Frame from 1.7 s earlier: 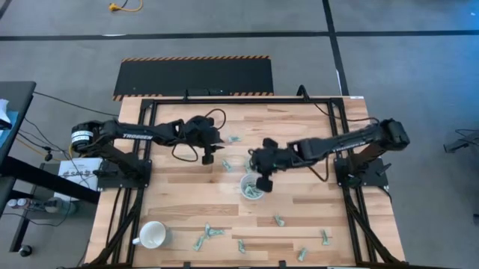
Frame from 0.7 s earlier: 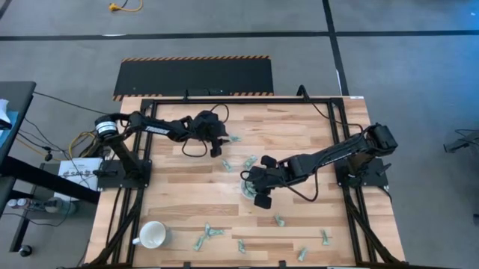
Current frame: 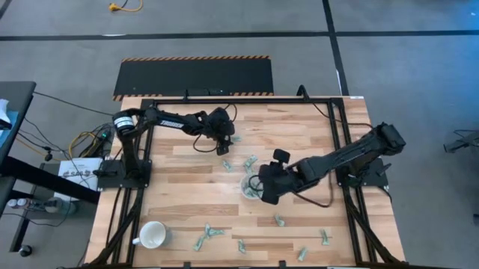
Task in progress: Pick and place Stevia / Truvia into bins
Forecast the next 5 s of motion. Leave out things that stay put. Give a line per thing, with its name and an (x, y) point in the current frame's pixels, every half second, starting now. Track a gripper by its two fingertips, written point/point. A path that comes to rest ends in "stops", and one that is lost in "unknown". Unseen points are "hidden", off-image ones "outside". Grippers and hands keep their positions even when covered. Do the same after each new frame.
green sweetener packet: (234, 139) (235, 138) (234, 137) (237, 143) (244, 162) (250, 180) (253, 188) stops
robot's left gripper: (232, 135)/(233, 144) (232, 137)/(233, 144) (233, 139)/(233, 139) (234, 143)/(234, 143) (246, 170)/(246, 170) (249, 183)/(249, 183) (252, 189)/(252, 189) (252, 187)/(250, 191) (224, 175)/(222, 181) (220, 158)/(218, 164) (225, 160)/(222, 166)
robot's right gripper: (262, 177)/(264, 171) (271, 171)/(273, 166) (284, 166)/(287, 162) (288, 158)/(292, 155) (287, 153)/(291, 150) (285, 153)/(290, 150) (284, 154)/(288, 151) (284, 155)/(288, 152) (284, 155)/(288, 152) (277, 179)/(279, 174) (272, 189)/(274, 184)

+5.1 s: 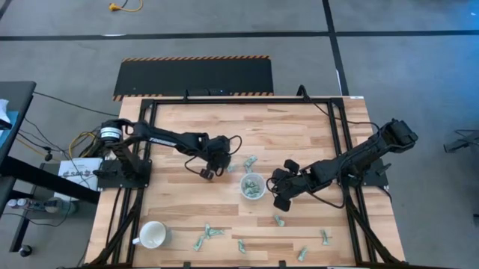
green sweetener packet: (230, 166) (229, 165) (228, 165) (235, 175) (243, 185) (248, 188) stops
robot's left gripper: (225, 161)/(223, 166) (226, 162)/(224, 167) (222, 163)/(222, 163) (228, 166)/(228, 166) (243, 186)/(243, 186) (246, 189)/(245, 189) (247, 190)/(247, 190) (249, 184)/(247, 189) (228, 178)/(226, 184) (214, 181)/(212, 187) (217, 180)/(216, 185)
robot's right gripper: (272, 189)/(273, 184) (270, 188)/(272, 183) (270, 187)/(271, 182) (270, 187)/(271, 182) (269, 184)/(270, 179) (268, 184)/(270, 179) (268, 183)/(270, 178) (268, 183)/(270, 178) (274, 170)/(276, 165) (268, 159)/(269, 155) (260, 161)/(263, 152)

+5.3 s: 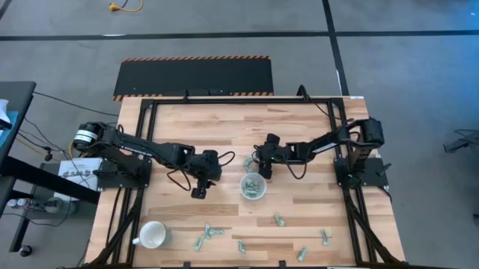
green sweetener packet: (250, 161) (249, 161) (250, 159) (249, 158) (249, 158) (249, 158) (249, 158) (249, 159) (249, 156) (248, 151) (259, 162)
robot's right gripper: (255, 160)/(258, 150) (254, 163)/(255, 156) (253, 159)/(254, 154) (254, 157)/(254, 156) (254, 154)/(254, 154) (254, 160)/(254, 155) (251, 161)/(252, 152) (251, 161)/(251, 154) (252, 158)/(252, 157) (250, 151)/(250, 151) (257, 164)/(257, 164)

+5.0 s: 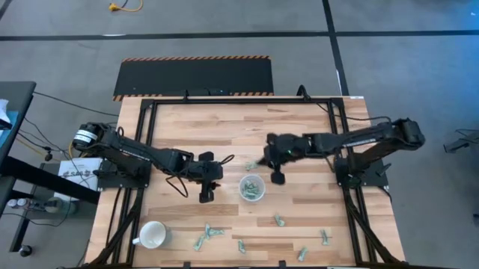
green sweetener packet: (259, 162) (256, 178) (253, 188) stops
robot's left gripper: (220, 179)/(221, 185) (221, 181)/(221, 187) (222, 180)/(222, 186) (221, 193)/(220, 199) (213, 225)/(212, 232) (220, 232)/(219, 240) (218, 227)/(217, 234) (215, 227)/(215, 234) (212, 222)/(212, 228) (211, 220)/(211, 221) (218, 206)/(218, 206)
robot's right gripper: (257, 164)/(257, 164) (255, 187)/(255, 187) (255, 188)/(254, 185) (268, 165)/(268, 161) (277, 156)/(278, 153) (275, 154)/(277, 151) (273, 151)/(274, 148) stops

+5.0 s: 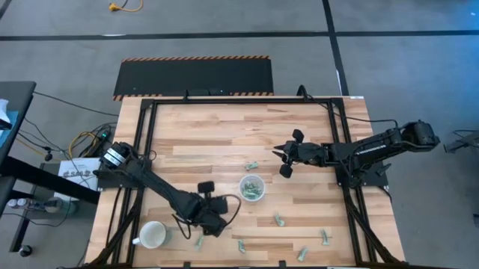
robot's left gripper: (218, 206)/(218, 206) (247, 185)/(247, 185) (250, 182)/(250, 182) (251, 181)/(251, 183) (247, 183)/(247, 187) (220, 210)/(220, 214) (204, 240)/(205, 244) (201, 237)/(202, 242) (199, 235)/(202, 243) (198, 235)/(201, 243) (195, 227)/(197, 232)
robot's right gripper: (272, 151)/(274, 148) (272, 151)/(273, 148) (271, 173)/(271, 169) stops

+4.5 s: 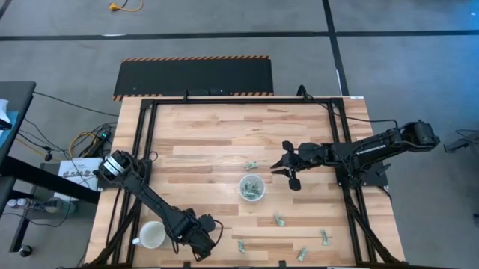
robot's left gripper: (198, 235)/(201, 243) (195, 227)/(197, 232) (197, 231)/(197, 231) (198, 218)/(198, 218) (218, 209)/(218, 209) (227, 201)/(227, 201) (252, 193)/(252, 193) (257, 187)/(257, 187) (258, 184)/(257, 186) (243, 185)/(242, 191) (223, 221)/(222, 227)

